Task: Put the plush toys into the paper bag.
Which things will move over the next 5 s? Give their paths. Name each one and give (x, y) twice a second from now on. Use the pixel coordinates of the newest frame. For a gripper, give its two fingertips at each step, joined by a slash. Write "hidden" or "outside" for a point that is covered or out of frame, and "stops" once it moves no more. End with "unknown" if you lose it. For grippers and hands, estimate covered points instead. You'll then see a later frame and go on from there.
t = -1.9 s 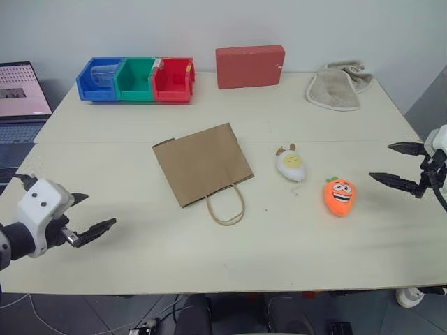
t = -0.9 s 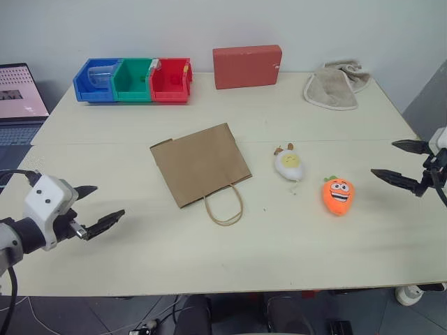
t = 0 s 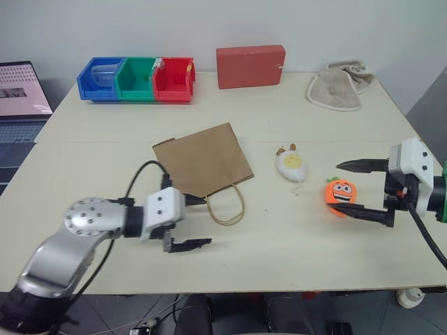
brown paper bag: (203, 165) (209, 164) (209, 164) (208, 162) (210, 160) (211, 160) (208, 152) (206, 148) (211, 153) (214, 155) (215, 155)
white egg plush toy: (291, 165) (296, 165) (296, 165) (296, 165) (296, 165) (296, 165) (292, 164) (291, 164) (290, 164) (289, 164) (281, 164)
left gripper: (207, 202)/(212, 240) (234, 206)/(237, 236) (238, 214)/(239, 218) (236, 181)/(237, 184) (240, 166)/(241, 169) (237, 146)/(238, 148) (222, 84)/(223, 87) (232, 106)/(233, 109) (240, 135)/(241, 137) (243, 144)/(244, 147) (242, 143)/(243, 146)
right gripper: (336, 166)/(326, 204) (327, 184)/(319, 224) (332, 189)/(323, 230) (280, 187)/(272, 208) (236, 174)/(232, 180) (225, 175)/(222, 180) (226, 175)/(223, 181) (225, 164)/(222, 167) (268, 160)/(260, 178) (296, 161)/(283, 182) (286, 163)/(280, 172)

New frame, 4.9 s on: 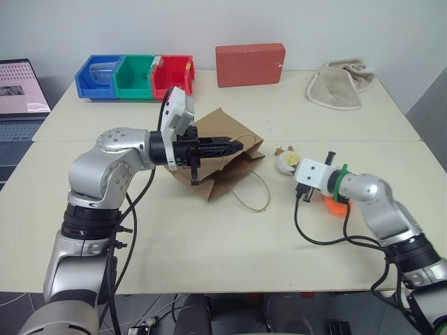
white egg plush toy: (289, 163) (248, 167) (218, 166) (211, 165) (213, 166) (213, 166) (212, 165) (212, 166) (212, 168) (211, 166) (210, 163)
orange carrot plush toy: (340, 197) (340, 197) (340, 197) (341, 198) (344, 199) (347, 196) (319, 195) (254, 171) (229, 156) (224, 151) (221, 149)
left gripper: (242, 144)/(243, 147) (240, 140)/(241, 143) (238, 134)/(239, 137) (239, 129)/(239, 132) (238, 132)/(239, 135) (235, 134)/(236, 137) (234, 133)/(234, 136) (234, 129)/(235, 132) (236, 128)/(236, 131) (235, 124)/(236, 127) (235, 121)/(235, 124)
right gripper: (294, 163)/(288, 172) (252, 163)/(247, 172) (219, 160)/(211, 168) (232, 154)/(224, 176) (309, 179)/(303, 210) (346, 191)/(341, 211) (326, 193)/(327, 204) (261, 168)/(259, 178) (235, 152)/(229, 163) (254, 156)/(242, 173) (271, 170)/(253, 191)

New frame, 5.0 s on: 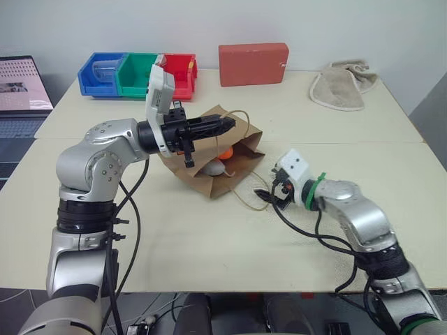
brown paper bag: (212, 152) (232, 152) (252, 152) (262, 161) (265, 163) (268, 163) (268, 163) (268, 163) (273, 161) (270, 162) (284, 176)
white egg plush toy: (210, 163) (227, 163) (244, 163) (257, 168) (261, 169) (262, 169) (263, 169) (263, 169) hidden hidden hidden
orange carrot plush toy: (221, 149) (238, 150) (255, 152) (265, 157) (270, 158) (271, 158) (271, 158) (271, 158) hidden hidden hidden
left gripper: (235, 121)/(235, 124) (236, 103)/(237, 105) (238, 85)/(239, 87) (248, 91)/(252, 97) (222, 118)/(234, 138) (221, 146)/(236, 169) (234, 156)/(251, 180) (247, 158)/(267, 183) (254, 156)/(265, 170) (249, 156)/(251, 159) (256, 163)/(258, 167)
right gripper: (271, 170)/(253, 191) (279, 146)/(268, 159) (287, 123)/(284, 127) (289, 118)/(289, 122) (329, 125)/(314, 147) (356, 131)/(338, 157) (336, 152)/(323, 183) (315, 167)/(305, 202) (314, 164)/(305, 199) (331, 153)/(312, 188) (356, 166)/(335, 204)

